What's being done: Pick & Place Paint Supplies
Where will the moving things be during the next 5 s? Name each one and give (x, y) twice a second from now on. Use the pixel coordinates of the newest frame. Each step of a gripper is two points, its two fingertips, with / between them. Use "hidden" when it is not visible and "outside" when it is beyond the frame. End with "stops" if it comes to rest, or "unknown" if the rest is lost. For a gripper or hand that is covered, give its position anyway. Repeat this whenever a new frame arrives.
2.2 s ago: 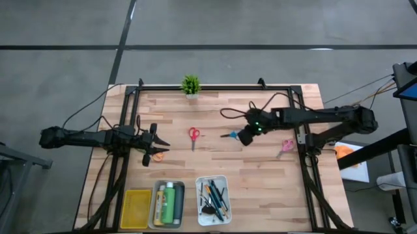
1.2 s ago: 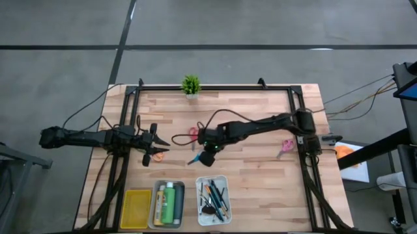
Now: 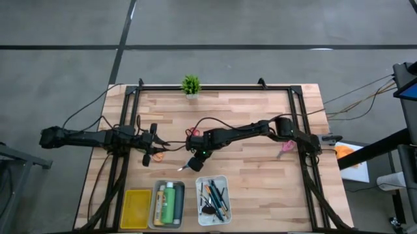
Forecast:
robot's left gripper: (170, 146)/(169, 150) (170, 146)/(169, 150) (170, 146)/(169, 150) (170, 146)/(169, 150) (170, 146)/(169, 150) (170, 146)/(169, 150) (170, 146)/(169, 150) (170, 146)/(169, 150) (167, 143)/(166, 146) (180, 147)/(180, 151) (188, 150)/(189, 154)
robot's right gripper: (198, 158)/(198, 158) (198, 159)/(198, 158) (197, 160)/(199, 158) (190, 145)/(192, 142) (216, 129)/(217, 126) (246, 126)/(247, 123) (252, 124)/(253, 121) stops

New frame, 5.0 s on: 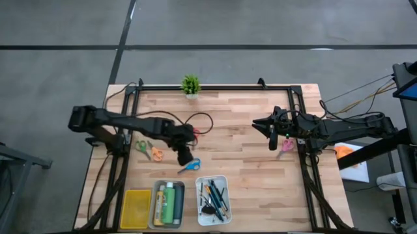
blue scissors: (191, 166) (191, 166) (191, 166) (189, 164) (184, 161) (179, 157) (161, 162) (147, 183) (140, 202) (139, 204) (138, 206)
robot's left gripper: (188, 150)/(189, 154) (189, 155)/(191, 158) (191, 156)/(193, 160) (192, 157)/(193, 161) (193, 158)/(193, 158) (186, 150)/(186, 150) (161, 147)/(161, 147) (142, 172)/(142, 172) (138, 196)/(138, 196) (137, 200)/(137, 200) (135, 200)/(135, 200)

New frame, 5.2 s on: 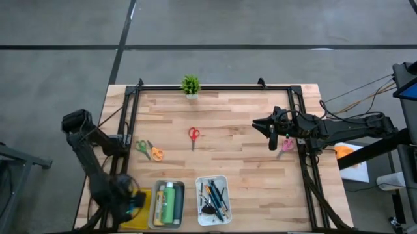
robot's left gripper: (128, 199)/(128, 199) (131, 197)/(131, 197) (134, 195)/(136, 196) (134, 194)/(138, 195) (135, 168)/(138, 169) (149, 156)/(152, 156) (153, 165)/(156, 164) (153, 162)/(157, 160) (152, 158)/(155, 156) stops

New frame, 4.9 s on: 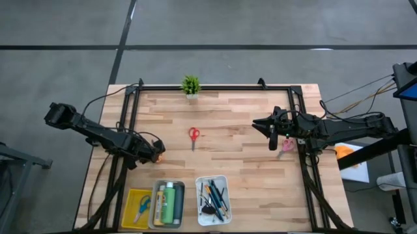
orange scissors: (156, 153) hidden hidden hidden (138, 195) (138, 201) (137, 203) stops
robot's left gripper: (153, 158)/(154, 158) (155, 157)/(156, 157) (153, 166)/(153, 166) (131, 189)/(131, 189) (130, 205)/(130, 205) (129, 210)/(129, 210) (129, 210)/(129, 210) (130, 215)/(130, 215) (134, 215)/(134, 216) (128, 212)/(129, 213) (128, 213)/(128, 213)

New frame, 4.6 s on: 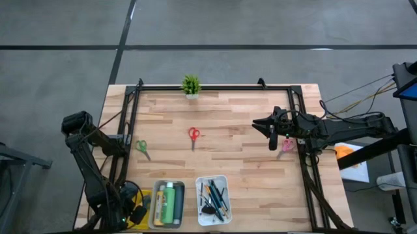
green scissors: (143, 149) (143, 149) (143, 149) (143, 149) (143, 149) (143, 149) hidden hidden (143, 149) (148, 149) (156, 150)
robot's left gripper: (128, 213)/(128, 213) (128, 213)/(128, 213) (128, 206)/(128, 207) (129, 206)/(129, 206) (129, 206)/(131, 208) (127, 194)/(130, 196) (136, 162)/(139, 161) (144, 149)/(147, 147) (146, 145)/(149, 144) (145, 144)/(147, 142) (157, 145)/(160, 143)

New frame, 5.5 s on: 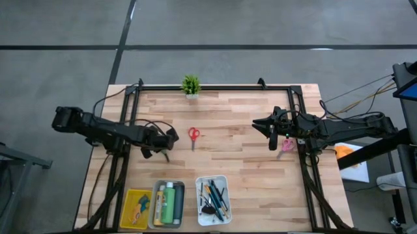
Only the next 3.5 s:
green scissors: (163, 150) (163, 151) (163, 151) (164, 152) (164, 154) (161, 161) (150, 169) (140, 192)
robot's left gripper: (167, 145)/(169, 143) (166, 142)/(169, 141) (166, 146)/(168, 144) (167, 145)/(167, 145) (168, 148)/(168, 148) (165, 156)/(165, 156) (156, 159)/(156, 159) (139, 185)/(139, 185)

